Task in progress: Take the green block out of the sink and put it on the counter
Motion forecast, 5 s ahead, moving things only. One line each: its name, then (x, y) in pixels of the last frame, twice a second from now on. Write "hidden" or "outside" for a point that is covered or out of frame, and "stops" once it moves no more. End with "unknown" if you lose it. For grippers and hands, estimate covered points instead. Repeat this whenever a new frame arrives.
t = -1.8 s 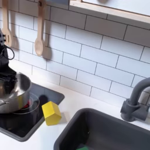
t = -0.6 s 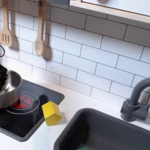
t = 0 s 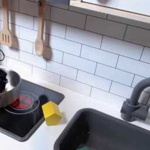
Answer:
steel pot: (0, 87) (1, 89) (8, 92) (13, 97) (15, 100) stops
gripper: outside (1, 87) (8, 91) (15, 96) (21, 99) (21, 95) (22, 77) (38, 70) (58, 81) (65, 91) (67, 90)

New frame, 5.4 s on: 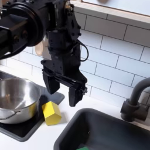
gripper: (67, 90) (67, 90) (68, 90) (70, 93) (70, 106) (77, 118) (79, 125) (79, 125) (79, 127) (80, 135) (80, 137)

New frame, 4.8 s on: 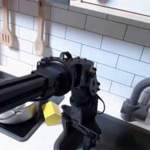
green block: (83, 149) (83, 149) (83, 149) (83, 149) (83, 149) (83, 149) (83, 147) (85, 140) (89, 130) (76, 125) (62, 120)
gripper: (80, 135) (82, 144) outside outside outside outside (88, 146) (91, 131) (97, 123) (90, 112) (72, 110)

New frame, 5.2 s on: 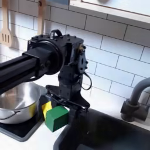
green block: (57, 119) (50, 128) (43, 134) (38, 136) (33, 139) (35, 137) (41, 131) (46, 126) (46, 127) (43, 133) (40, 136)
steel pot: (15, 101) (15, 101) (16, 100) (18, 98) (19, 95) stops
yellow pentagonal block: (52, 113) (52, 113) (52, 113) (52, 113) (52, 113) hidden hidden hidden (62, 109) stops
gripper: (67, 111) (58, 122) (53, 127) (44, 125) (41, 130) (43, 133) (48, 128) (55, 119) (57, 117) (56, 125) (53, 131)

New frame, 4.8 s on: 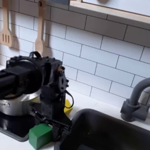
gripper: (53, 130) (52, 129) (52, 129) (53, 128) (53, 128) (64, 126) (67, 122) (78, 125) (81, 143) outside outside

